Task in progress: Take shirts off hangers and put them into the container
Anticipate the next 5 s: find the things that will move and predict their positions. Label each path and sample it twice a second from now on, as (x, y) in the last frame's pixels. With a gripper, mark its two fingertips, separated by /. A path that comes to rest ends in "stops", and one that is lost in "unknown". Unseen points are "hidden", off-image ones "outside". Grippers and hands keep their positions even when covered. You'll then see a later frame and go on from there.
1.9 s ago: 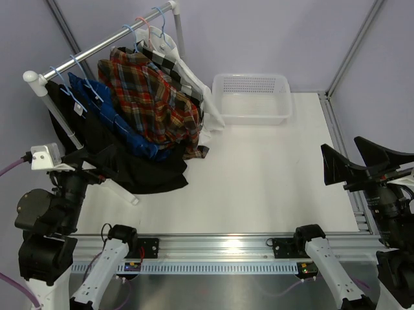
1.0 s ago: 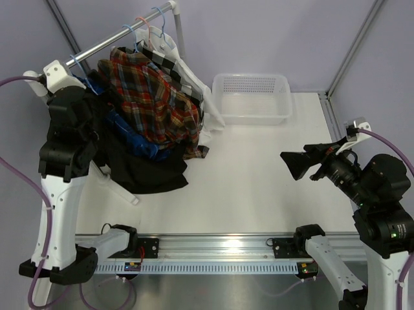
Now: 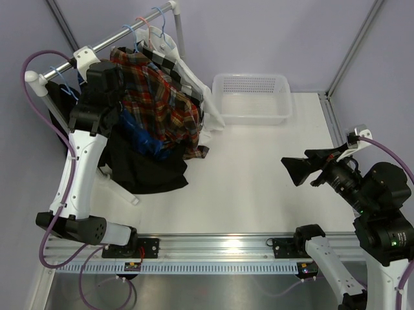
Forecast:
blue plaid shirt: (123, 124) (124, 115) (136, 121) (148, 113) (162, 115) (177, 123) (187, 130) (188, 129) (189, 128) (195, 127) (235, 129)
light blue wire hanger: (94, 87) (97, 68) (128, 82) (148, 64) (171, 70) (201, 85) (227, 93) (229, 93) (231, 93) (238, 95) (275, 85)
black shirt: (115, 149) (115, 149) (118, 151) (120, 153) (120, 154) (120, 154) (120, 154) (120, 154) (120, 154) (120, 154) (124, 156)
red plaid shirt: (155, 103) (157, 103) (165, 104) (175, 105) (173, 105) (163, 103) (153, 101) stops
robot's left gripper: (110, 90)/(111, 89) (107, 73)/(108, 73) (141, 98)/(141, 97) (166, 81)/(166, 81) (163, 63)/(163, 63) (224, 98)/(225, 97) (244, 98)/(244, 98) (241, 96)/(241, 96) (244, 98)/(244, 98) (228, 101)/(248, 99) (166, 94)/(190, 93)
robot's right gripper: (283, 157)/(305, 150) (284, 158)/(306, 151) (283, 157)/(305, 150) (276, 140)/(296, 134) (277, 138)/(297, 131) (271, 143)/(290, 137) (247, 145)/(263, 138) (235, 137)/(248, 132) (229, 138)/(239, 133) (243, 136)/(243, 136) (283, 133)/(283, 133)

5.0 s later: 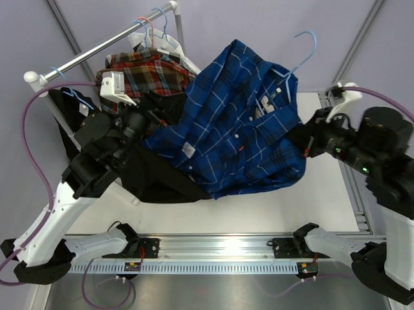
blue plaid shirt: (238, 129) (298, 116) (273, 147) (270, 167) (269, 167) (268, 163) (267, 160) stops
light blue wire hanger: (278, 84) (336, 57) (261, 101) (249, 129) (250, 129) (249, 122) (250, 118) (250, 116) (244, 115) (236, 119) (231, 126)
black shirt: (124, 156) (142, 168) (146, 170) stops
robot's left gripper: (163, 95)/(187, 94) (164, 115)/(188, 114) (172, 114)/(196, 119) (231, 94)/(252, 108) (253, 103)/(258, 106) (249, 92)/(249, 92) (250, 85)/(250, 85) (250, 85)/(250, 85) (243, 83)/(243, 83) (232, 85)/(232, 85) (221, 90)/(222, 90)
robot's right gripper: (287, 131)/(287, 131) (342, 103)/(342, 103) (280, 132)/(280, 132) (263, 155)/(263, 155) (263, 155)/(263, 155) (258, 141)/(278, 133) (262, 138)/(280, 134) (252, 140)/(267, 142) (267, 140)/(267, 140) (314, 143)/(314, 143) (316, 150)/(316, 150)

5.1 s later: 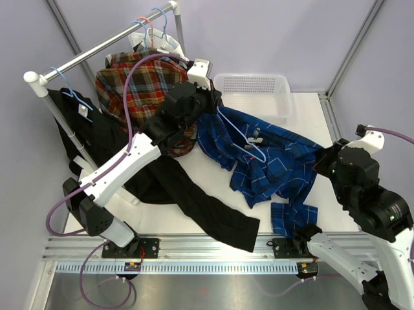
blue plaid shirt: (265, 160) (259, 166) (256, 173) (256, 174) (254, 173) (253, 171) stops
light blue wire hanger: (230, 128) (236, 131) (249, 137) (254, 140) (255, 138) (263, 134) (281, 126) (222, 91) (166, 75) (142, 77) (125, 80)
robot's left gripper: (218, 92)/(218, 92) (220, 89)/(220, 89) (245, 100)/(246, 100) (250, 99)/(250, 99) (246, 98)/(253, 100) (216, 88)/(242, 95) (184, 102)/(208, 105) (150, 129)/(176, 132) (140, 140)/(165, 141) (129, 135)/(156, 137) (123, 133)/(150, 134)
robot's right gripper: (320, 151)/(320, 151) (289, 161)/(297, 163) (286, 145)/(306, 141) (261, 154)/(277, 150) (267, 152)/(267, 152) (282, 165)/(282, 165) (305, 160)/(305, 160) (250, 115)/(250, 115) (199, 97)/(199, 97) (171, 95)/(171, 95) (156, 96)/(156, 96)

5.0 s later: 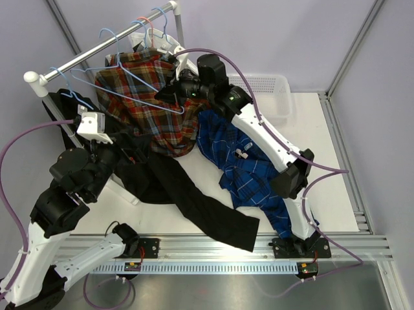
blue plaid shirt: (251, 169) (251, 169) (251, 169) (252, 171) (253, 172) (261, 143) (271, 94) (267, 101) (262, 108) stops
robot's left gripper: (123, 133)/(150, 134) (124, 133)/(151, 134) (130, 129)/(157, 130) (142, 130)/(168, 132) (142, 134)/(168, 136) (141, 137)/(167, 139) (139, 137)/(165, 140) (140, 139)/(166, 142) stops
robot's right gripper: (156, 96)/(156, 96) (156, 101)/(158, 99) (187, 114)/(207, 100) (234, 164)/(255, 164) (242, 171)/(251, 175) (264, 151)/(264, 151) (299, 39)/(299, 39) outside (262, 82)/(262, 82) (252, 87)/(267, 91) (215, 101)/(230, 98)

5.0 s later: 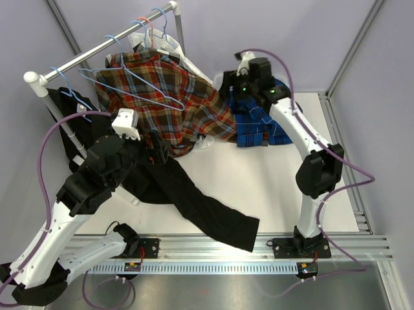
blue plaid shirt: (262, 111) (265, 109) (261, 108) (260, 108) (261, 108) (259, 108) (253, 105) (247, 103) stops
robot's left gripper: (143, 139)/(169, 142) (141, 136)/(167, 139) (139, 133)/(165, 138) (141, 135)/(167, 138) (146, 133)/(172, 135) (146, 129)/(173, 133) (145, 128)/(172, 132) (144, 129)/(171, 132) (144, 129)/(171, 132) (143, 132)/(170, 135) (141, 134)/(168, 138)
robot's right gripper: (219, 95)/(233, 93) (201, 141)/(214, 136) (255, 128)/(274, 132) (298, 112)/(310, 127) (291, 114)/(299, 125) (291, 112)/(291, 112) (258, 52)/(258, 52) (252, 103)/(252, 103) (258, 86)/(272, 91) (258, 137)/(270, 143) (254, 129)/(266, 136)

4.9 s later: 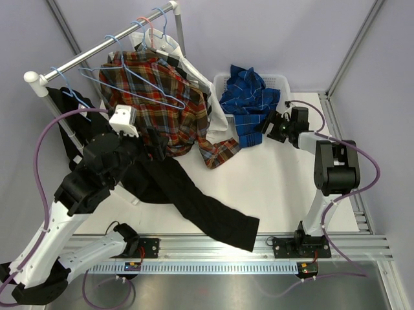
blue plaid shirt: (247, 103) (247, 103) (249, 98) (252, 90) (248, 95) (246, 98) stops
light blue wire hanger: (75, 99) (75, 99) (75, 99) (75, 99) (75, 99) (75, 99) (75, 99) (75, 99) (75, 99) (75, 99) (81, 92)
robot's left gripper: (141, 134)/(168, 137) (142, 134)/(168, 138) (141, 134)/(168, 137) (140, 134)/(167, 137) (139, 134)/(166, 137) (136, 134)/(162, 137) (134, 134)/(160, 138) (118, 130)/(146, 131) (93, 114)/(124, 105) (77, 110)/(104, 97) (96, 99)/(98, 99)
robot's right gripper: (255, 129)/(268, 135) (248, 130)/(259, 134) (253, 127)/(253, 127) (267, 66)/(267, 66) (257, 110)/(264, 113) (263, 85)/(282, 92) (284, 84)/(308, 91) (303, 110)/(330, 115) (291, 142)/(315, 141) (288, 154)/(311, 152) (288, 159)/(310, 157)

